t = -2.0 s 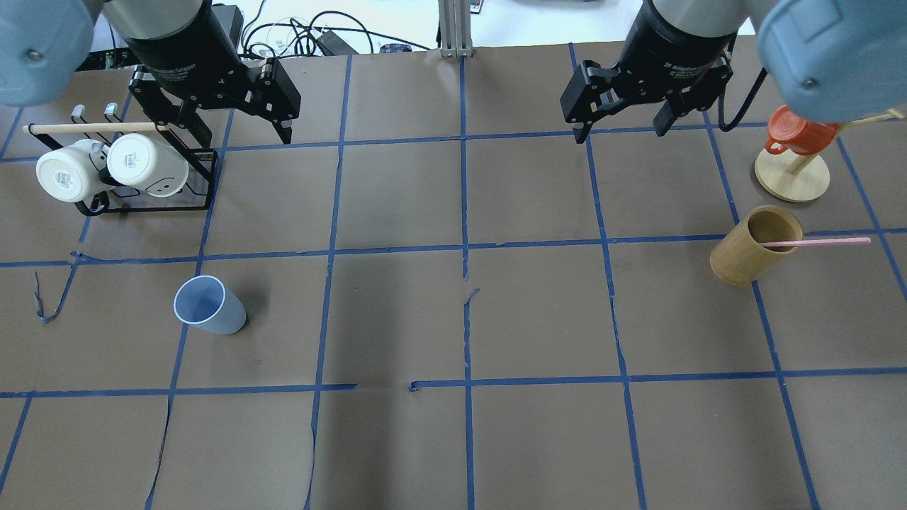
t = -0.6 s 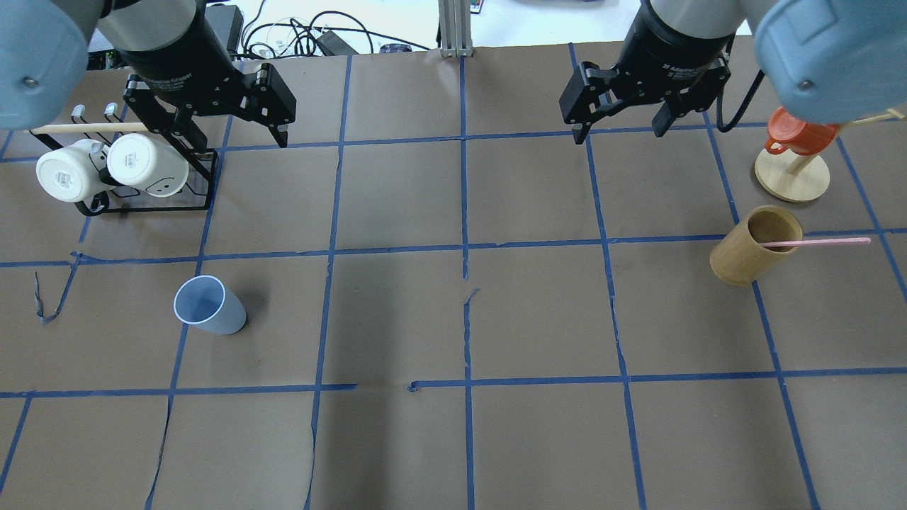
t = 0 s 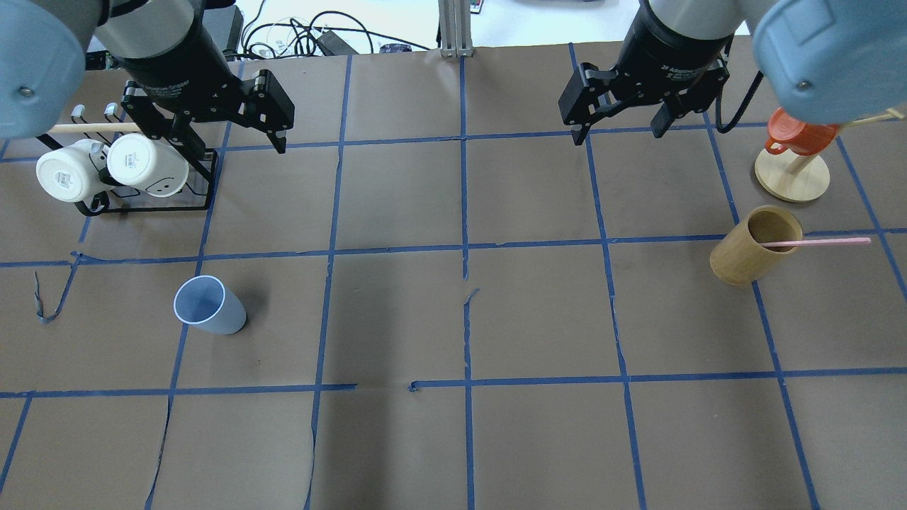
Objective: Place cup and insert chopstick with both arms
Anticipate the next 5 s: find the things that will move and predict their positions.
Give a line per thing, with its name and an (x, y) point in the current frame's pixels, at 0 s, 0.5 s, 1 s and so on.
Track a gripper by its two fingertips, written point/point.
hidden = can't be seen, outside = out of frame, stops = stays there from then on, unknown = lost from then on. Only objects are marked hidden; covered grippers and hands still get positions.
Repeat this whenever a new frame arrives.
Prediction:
light blue cup: (210, 305) (210, 305) (210, 305) (210, 305) (210, 305) (208, 294) (264, 265) (397, 293) (453, 334) (461, 332) (463, 333)
robot's left gripper: (206, 154)/(280, 148) (206, 156)/(280, 150) (203, 210)/(271, 206) (192, 285)/(250, 283) (207, 315)/(253, 313) (228, 303)/(231, 303) (286, 252)/(289, 251) (417, 282)/(420, 281) (476, 328)/(479, 327) (443, 290)/(481, 275) (314, 200)/(380, 187)
robot's right gripper: (579, 138)/(652, 132) (578, 138)/(652, 132) (578, 138)/(652, 132) (579, 138)/(652, 132) (586, 142)/(657, 132) (637, 166)/(700, 150) (718, 189)/(776, 167) (784, 205)/(837, 182) (826, 246)/(868, 215) (821, 262)/(857, 227) (824, 266)/(849, 241)

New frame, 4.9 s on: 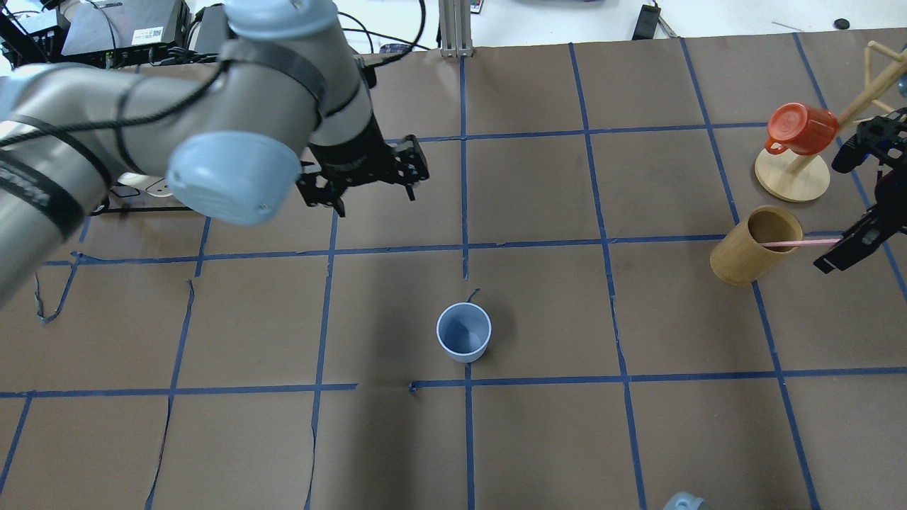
pink chopstick: (805, 244) (805, 244) (814, 230) (824, 213) (834, 197) (750, 219) (642, 250) (535, 283) (488, 302) (485, 319) (480, 321)
robot's left gripper: (347, 214)/(410, 198) (223, 189)/(298, 180) (214, 190)/(288, 182) (214, 186)/(288, 177) stops
robot's right gripper: (822, 266)/(852, 237) (833, 258)/(843, 247) (844, 257)/(847, 254) (863, 243)/(866, 240) (894, 202)/(898, 199) outside (723, 216)/(731, 213) (550, 296)/(557, 294) (484, 313)/(492, 311) (484, 329)/(491, 328) (477, 326)/(484, 325)

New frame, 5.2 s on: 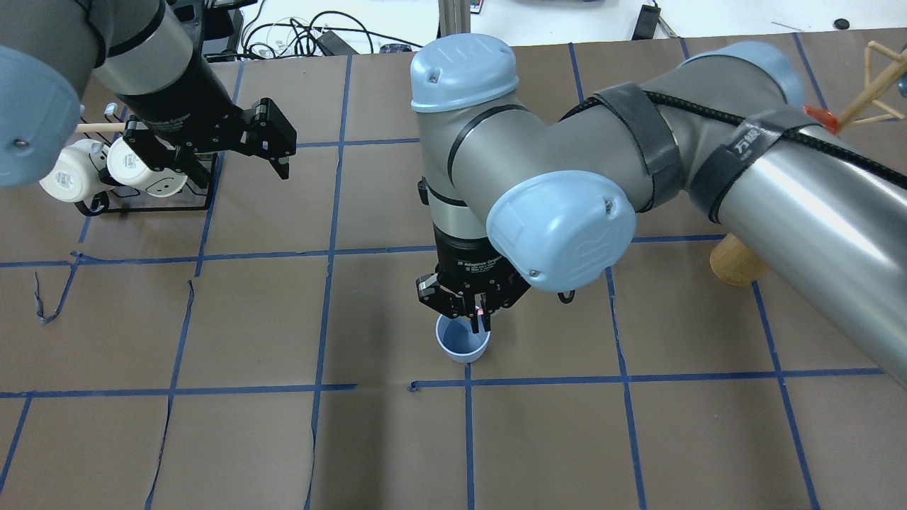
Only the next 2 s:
pink chopstick: (478, 320) (475, 329) (472, 353) stops
robot's right gripper: (477, 327)/(483, 325) (477, 334)/(484, 333) (465, 324)/(487, 319) (443, 264)/(500, 253) (514, 157)/(586, 142)

